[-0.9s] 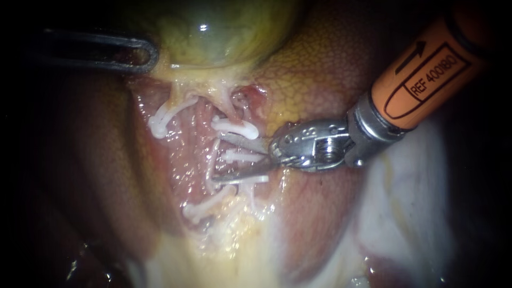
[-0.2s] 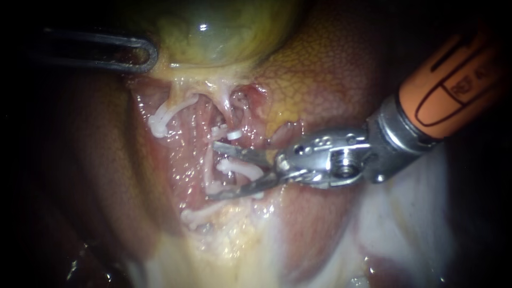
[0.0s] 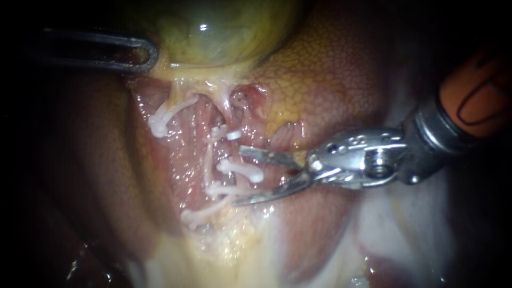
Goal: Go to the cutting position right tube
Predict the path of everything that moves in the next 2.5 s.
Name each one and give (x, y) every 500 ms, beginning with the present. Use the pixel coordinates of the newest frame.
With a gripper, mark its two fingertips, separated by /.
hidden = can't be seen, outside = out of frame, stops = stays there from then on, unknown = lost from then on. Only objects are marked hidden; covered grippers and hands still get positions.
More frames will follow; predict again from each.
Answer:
right gripper: (239, 150)/(234, 203) (251, 133)/(242, 172) (238, 154)/(226, 186) (186, 150)/(202, 185) (172, 148)/(194, 184) (168, 146)/(190, 184)

